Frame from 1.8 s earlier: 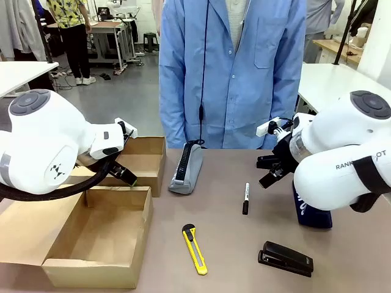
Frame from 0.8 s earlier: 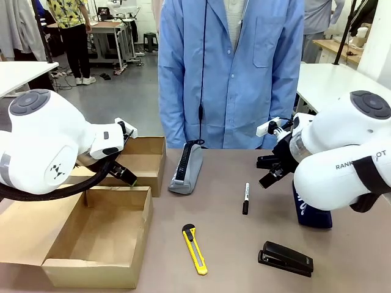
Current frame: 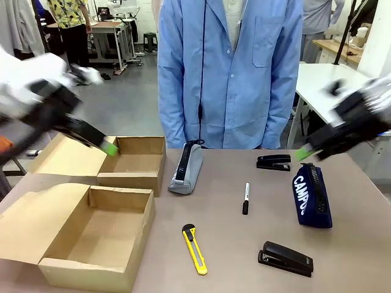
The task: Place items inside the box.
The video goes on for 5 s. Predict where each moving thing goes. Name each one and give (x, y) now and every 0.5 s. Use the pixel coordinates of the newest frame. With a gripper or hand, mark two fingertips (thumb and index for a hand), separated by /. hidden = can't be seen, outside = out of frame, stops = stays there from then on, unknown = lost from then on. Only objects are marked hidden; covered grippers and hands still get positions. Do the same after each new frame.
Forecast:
navy pencil case: (312, 197) (312, 197) (312, 197) (312, 197) (312, 196) (312, 195) (254, 156) (183, 119) (129, 142) (132, 157) (133, 160)
hand on the left: outside outside outside outside outside (181, 159)/(175, 165) (182, 131)/(176, 140) (179, 98)/(170, 113) (131, 128)/(117, 125) (137, 141)/(126, 141) (158, 131)/(152, 133)
hand on the right: outside outside (255, 157)/(259, 164) (263, 152)/(270, 161) (281, 153)/(295, 167) (306, 184)/(323, 203) (262, 138)/(271, 152) (212, 95)/(219, 105) (245, 141)/(248, 148) (261, 156)/(265, 162) outside
robot's left gripper: (119, 156)/(100, 146) outside outside outside stops
robot's right gripper: (312, 160)/(293, 159) outside outside outside outside/(376, 126) outside outside outside/(379, 153) (384, 169)/(358, 153) (324, 150)/(299, 134) (218, 159)/(189, 152)

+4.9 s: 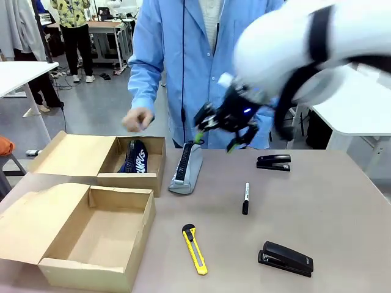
grey pencil case: (186, 168) (186, 168) (186, 168) (186, 168) (186, 168) (186, 168) (186, 169) (179, 173) (171, 185) (180, 203) (239, 223)
black stapler: (286, 259) (286, 259) (286, 259) (286, 259) (286, 259) (286, 259) (286, 259) (285, 247) (283, 228) hidden (190, 128)
hand on the left: (144, 128)/(136, 130) outside outside outside outside outside outside outside outside outside (196, 125)/(185, 133)
hand on the right: outside outside outside outside (253, 155)/(258, 162) (268, 162)/(275, 173) (279, 197)/(286, 217) (277, 234)/(290, 255) (270, 190)/(284, 196) (247, 124)/(250, 132) (240, 123)/(241, 132)
robot's right gripper: (227, 152)/(197, 141) (217, 168)/(187, 163) (201, 168)/(172, 165) (190, 164)/(163, 160) (192, 168)/(173, 165) (190, 170)/(183, 169) (190, 173)/(186, 172) (186, 173)/(182, 173) (170, 184)/(166, 186) (174, 192)/(170, 195) (250, 211)/(244, 213)

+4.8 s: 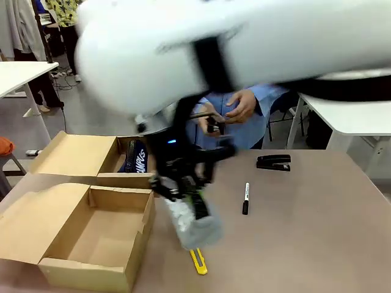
grey pencil case: (192, 215) (309, 234) (266, 216) (223, 198) (180, 179) (149, 194) (117, 209) (91, 223) (95, 231) (98, 233) (100, 233)
black stapler: (214, 123) (153, 137) (153, 146) (153, 155) (153, 165) stops
yellow utility knife: (194, 249) (194, 249) (194, 249) (194, 249) (194, 249) (194, 249) (194, 249) (194, 249) (194, 249) (194, 249) (196, 234)
hand on the left: (220, 120)/(213, 134) (161, 133)/(144, 133) (170, 130)/(157, 132) (179, 127)/(171, 131) (188, 123)/(185, 129) outside outside outside outside outside outside
hand on the right: (227, 104)/(225, 116) (260, 151)/(265, 157) outside outside outside outside outside outside outside outside outside
robot's right gripper: (203, 204)/(198, 206) (328, 231)/(321, 230) (343, 219)/(337, 215) (332, 221)/(326, 218) (197, 184)/(192, 183) (127, 192)/(121, 191) (117, 201)/(111, 201) (100, 218)/(94, 217) (100, 229)/(95, 229) (97, 237)/(92, 237) (114, 233)/(78, 231)

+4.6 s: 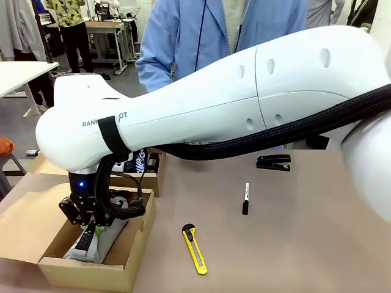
yellow utility knife: (194, 249) (197, 230) (199, 212) (202, 193) hidden hidden hidden (120, 166) stops
hand on the left: outside outside outside (210, 184)/(206, 203) outside outside (151, 131)/(148, 137) (189, 129)/(191, 139) outside outside outside
robot's right gripper: (97, 237)/(92, 237) (111, 235)/(82, 233) (113, 234)/(79, 233) (108, 232)/(67, 230) outside (150, 284)/outside (192, 196)/(146, 171) (267, 181)/(246, 135) (267, 181)/(246, 135) (267, 181)/(246, 135) (304, 178)/(291, 130)

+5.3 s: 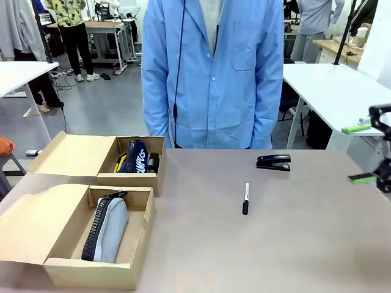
white marker with black cap: (246, 198) (246, 198) (246, 198) (246, 198) (245, 191) (189, 159) (146, 145) (145, 154) (147, 161) (148, 165) (149, 165)
hand on the left: outside (187, 146)/(183, 152) (210, 128)/(206, 134) (257, 201)/(247, 209) (254, 197)/(248, 204) (195, 161)/(192, 168) (150, 146)/(146, 151) (147, 156)/(142, 157) (148, 159)/(143, 163) (148, 160)/(144, 169) (156, 126)/(145, 138)
robot's right gripper: (347, 180)/(341, 135) (347, 188)/(339, 146) (350, 187)/(343, 144) (342, 174)/(323, 144) (322, 167)/(302, 145) outside (388, 181)/(375, 149) (307, 152)/(293, 147) (296, 151)/(286, 154) (270, 149)/(266, 161) (271, 155)/(269, 168)

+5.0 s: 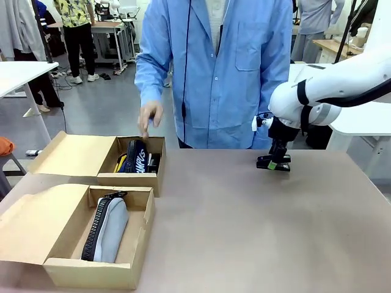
black stapler: (274, 162) (274, 162) (274, 164) (275, 165) (280, 173) (285, 184) (232, 191) (225, 194) (232, 196) (297, 194) (342, 203)
cardboard box with hinged lid: (104, 162) (104, 162) (104, 162) (104, 162) (104, 162) (104, 162) (106, 161) (118, 155) (128, 152) (131, 161) (131, 165)
hand on the left: (156, 126)/(145, 138) (169, 144)/(164, 151) outside outside outside outside (124, 125)/(114, 131) (122, 105)/(110, 112) (128, 96)/(116, 103) (159, 127)/(151, 127) (165, 137)/(159, 142)
hand on the right: outside outside (244, 154)/(249, 162) outside outside (218, 132)/(222, 140) (119, 132)/(111, 144) (111, 122)/(97, 144) (113, 120)/(99, 146) (151, 151)/(151, 162) (153, 170)/(158, 175)
robot's right gripper: (271, 155)/(269, 168) (271, 164)/(271, 166) (271, 163)/(271, 166) (273, 163)/(272, 166) (281, 178)/(278, 181) (280, 180)/(277, 184) (233, 188)/(227, 189) (233, 188)/(227, 189) (218, 195)/(210, 196) (307, 188)/(302, 192) (332, 194)/(326, 194)

